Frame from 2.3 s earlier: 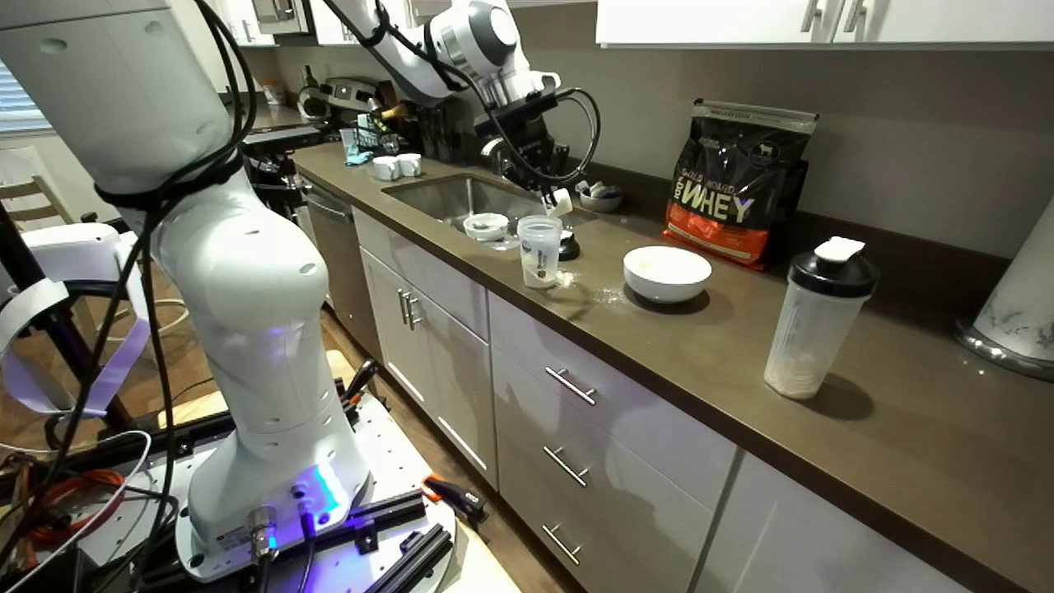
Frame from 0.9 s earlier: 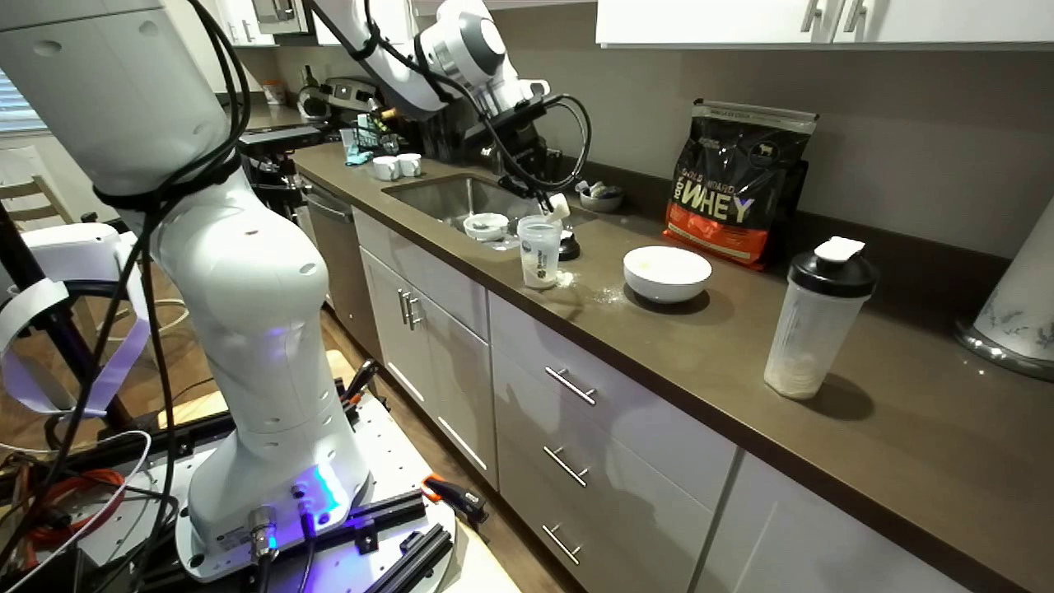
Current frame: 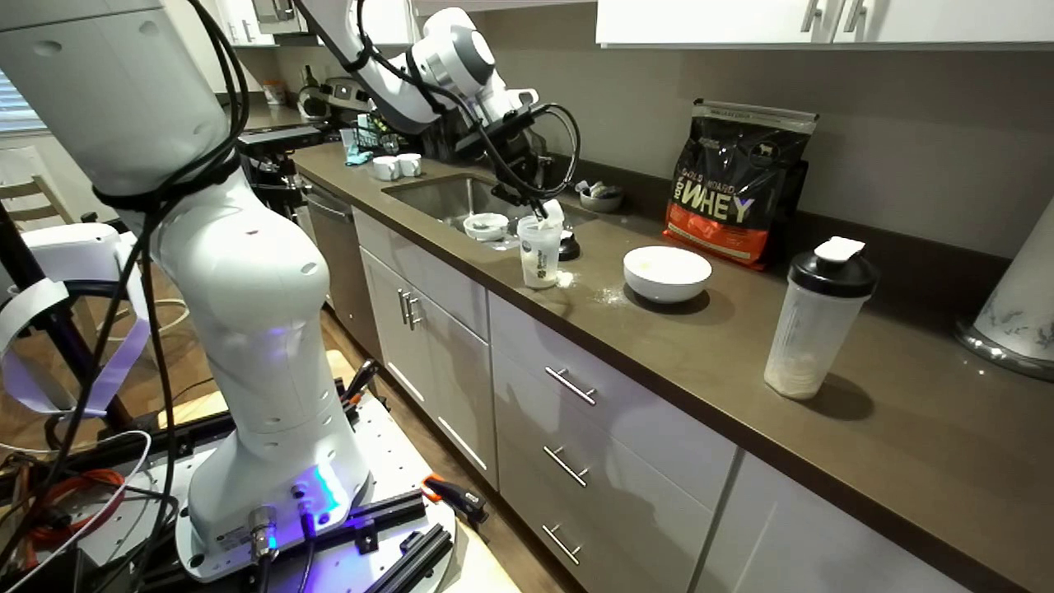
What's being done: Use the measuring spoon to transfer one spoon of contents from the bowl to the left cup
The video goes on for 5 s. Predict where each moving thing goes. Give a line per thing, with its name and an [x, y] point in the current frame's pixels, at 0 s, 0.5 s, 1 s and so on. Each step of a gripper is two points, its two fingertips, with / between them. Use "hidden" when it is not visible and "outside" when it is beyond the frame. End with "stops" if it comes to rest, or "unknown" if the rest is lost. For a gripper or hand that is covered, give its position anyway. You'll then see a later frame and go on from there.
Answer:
translucent measuring scoop: [552, 214] [550, 211] [545, 214] [544, 214] [551, 210] [557, 207] [589, 200] [627, 221] [651, 246] [654, 263] [651, 267]
gripper: [546, 217]/[543, 218] [544, 215]/[542, 216] [539, 218]/[537, 220] [537, 220]/[535, 221] [545, 216]/[543, 217] [550, 212]/[548, 214] [579, 203]/[577, 204] [624, 222]/[622, 223] [648, 248]/[646, 249] [647, 268]/[645, 269] [650, 272]/[642, 273]

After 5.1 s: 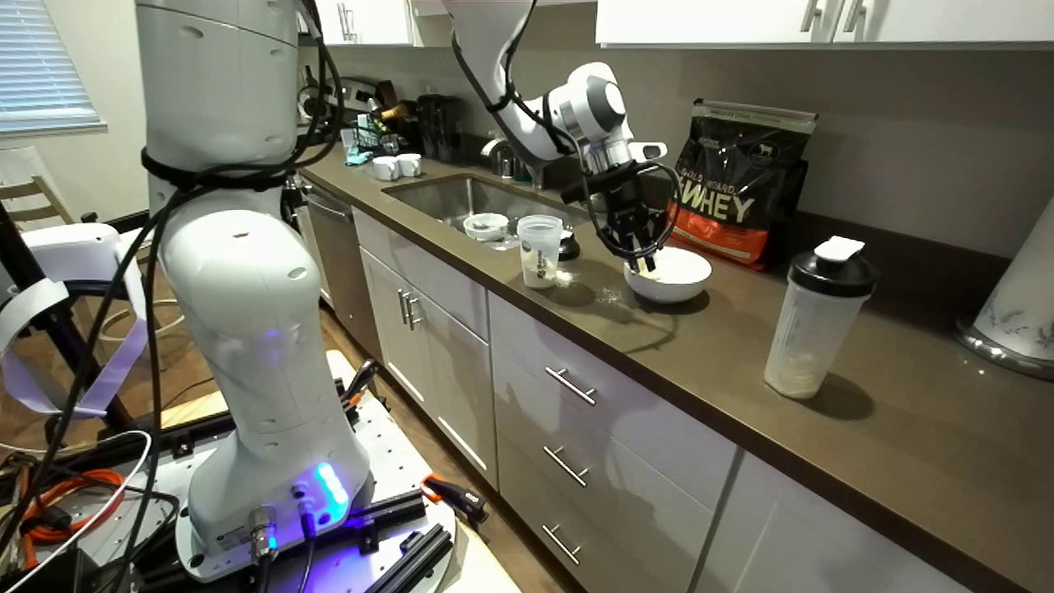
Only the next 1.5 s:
gripper: [652, 270]/[639, 273] [648, 240]/[613, 246] [628, 213]/[583, 218] [608, 206]/[561, 206]

